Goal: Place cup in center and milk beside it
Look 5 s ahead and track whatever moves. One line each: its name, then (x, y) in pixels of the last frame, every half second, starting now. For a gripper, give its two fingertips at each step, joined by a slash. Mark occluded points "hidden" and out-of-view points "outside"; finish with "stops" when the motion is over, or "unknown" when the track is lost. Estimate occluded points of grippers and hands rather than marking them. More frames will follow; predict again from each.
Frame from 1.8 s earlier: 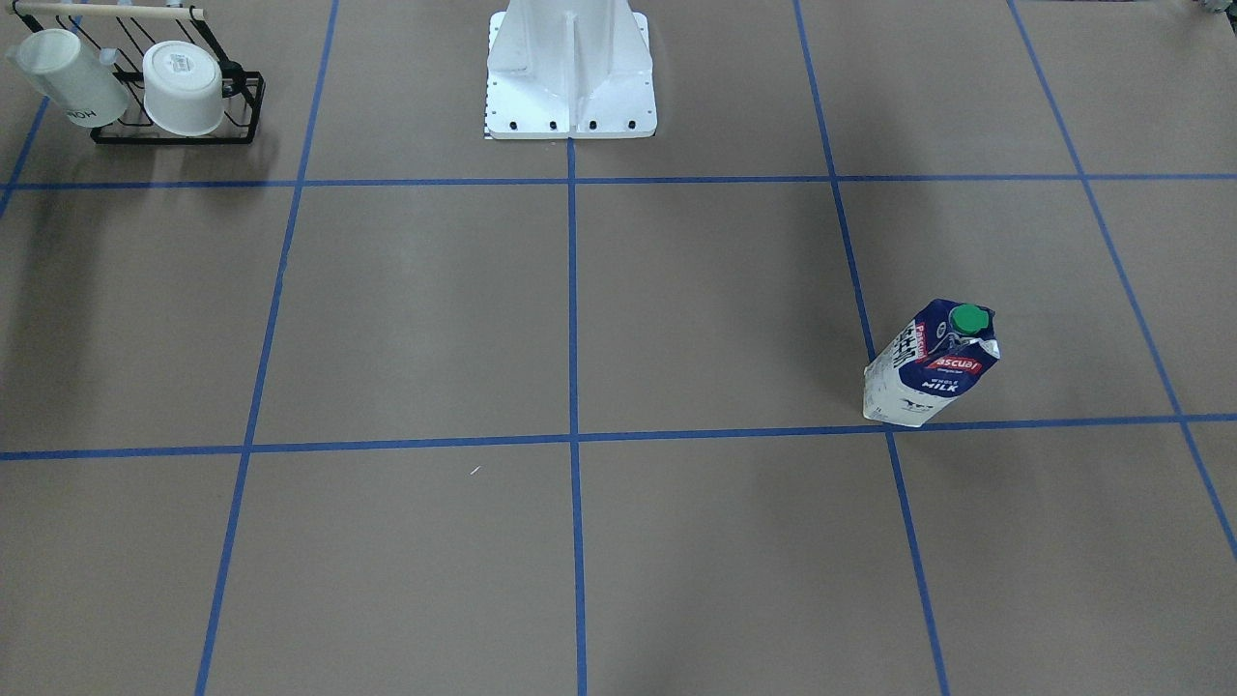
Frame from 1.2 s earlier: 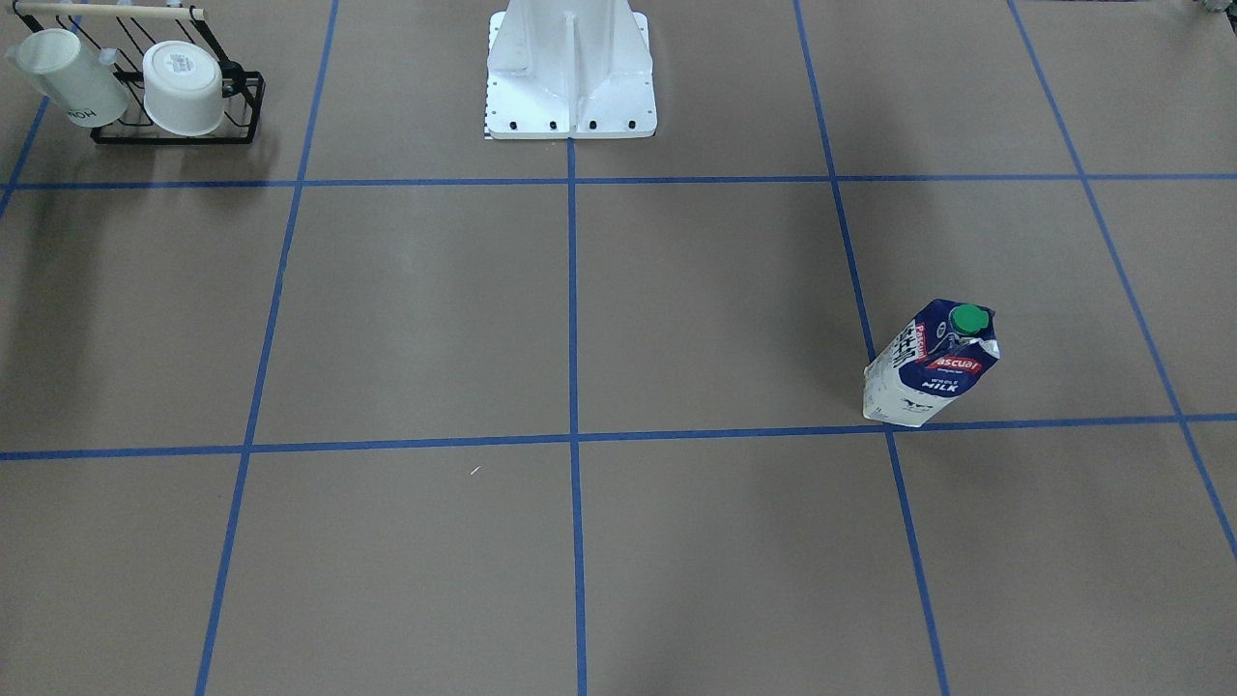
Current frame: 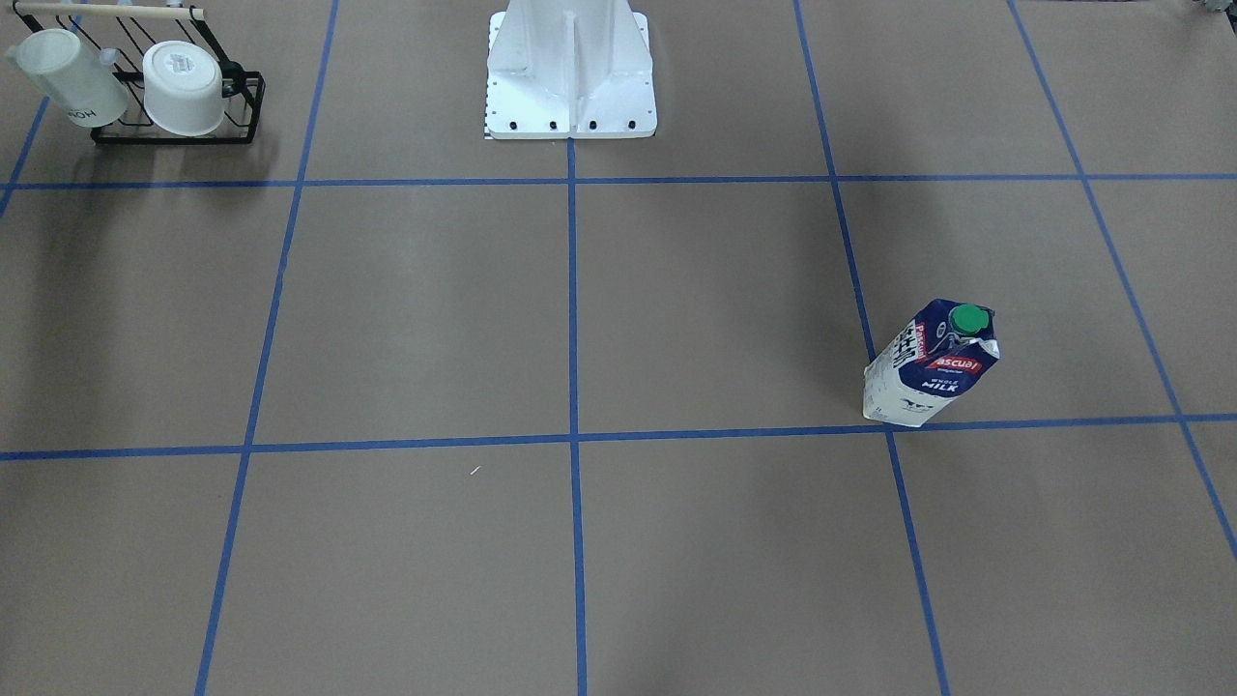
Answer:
white mug: hidden hidden hidden hidden hidden hidden (72, 391) (303, 342) (509, 290) (539, 294) (568, 297)
robot's right gripper: outside outside outside outside outside outside (7, 418)/(3, 420) (334, 378)/(329, 379) (520, 290)/(516, 289) (586, 281)/(583, 281) (588, 295)/(583, 295)

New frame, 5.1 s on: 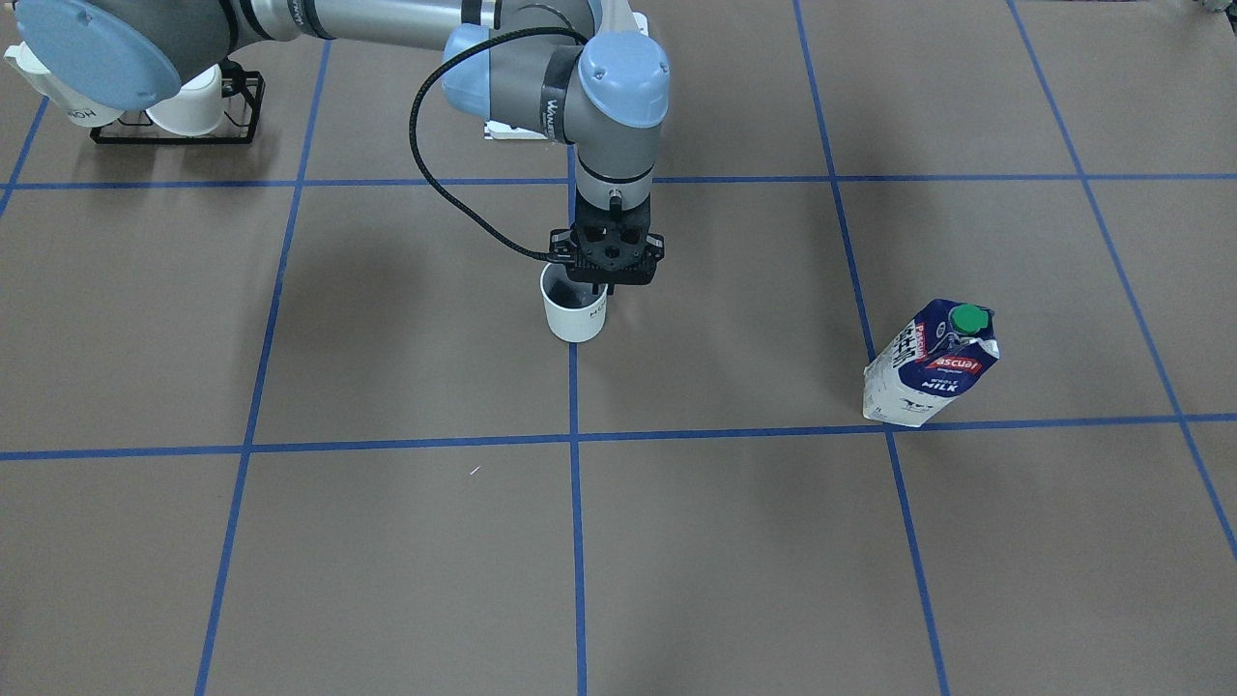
blue and white milk carton: (930, 363) (930, 363) (930, 363) (930, 363) (930, 363) (930, 363) (919, 361) (906, 357) (893, 353) (830, 329) (749, 299)
robot's left gripper: outside outside outside outside/(1224, 237) (1144, 318)/(1060, 278) (1000, 342)/(918, 319) (986, 350)/(906, 332) (945, 355)/(884, 341) (926, 346)/(882, 335) (872, 328)/(833, 321) (729, 273)/(693, 271)
robot's right gripper: (589, 297)/(581, 297) (634, 293)/(566, 296) (515, 370)/(413, 381) (121, 464)/outside outside outside outside stops

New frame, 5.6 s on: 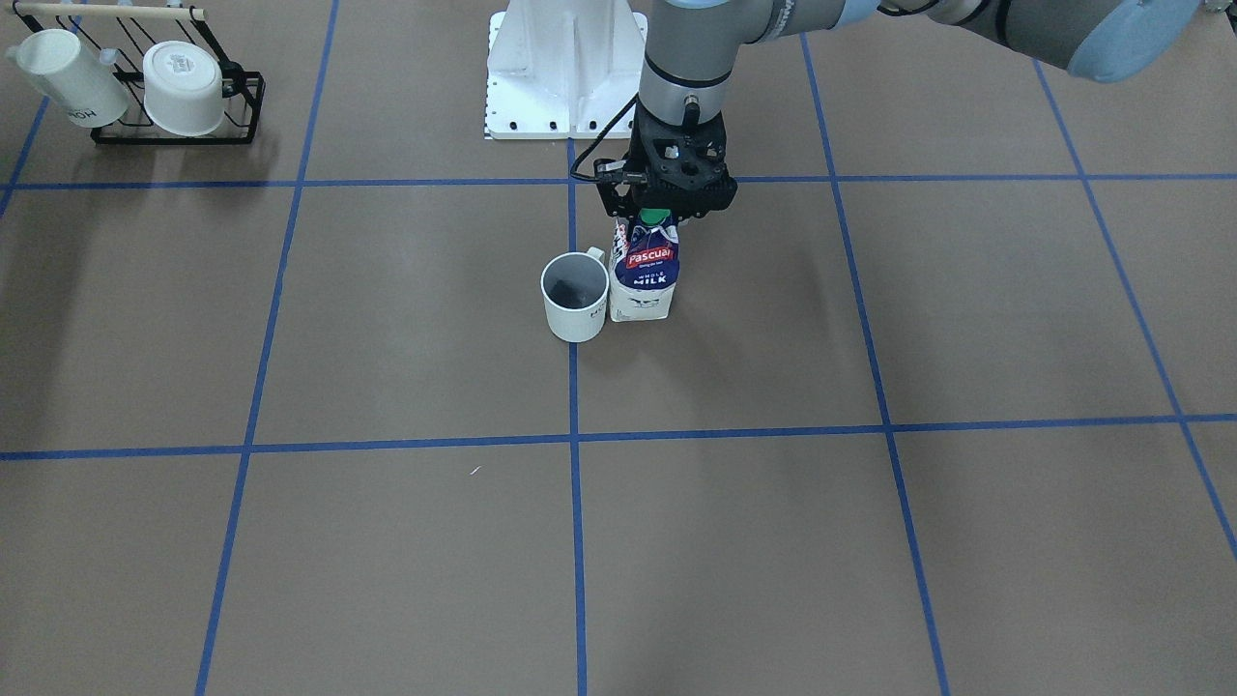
robot's left gripper: (652, 245)/(617, 245) (662, 262)/(613, 262) (726, 256)/(643, 248) (953, 301)/(861, 278) outside/(1149, 284) outside outside outside/(1229, 218) outside/(1227, 215) stops

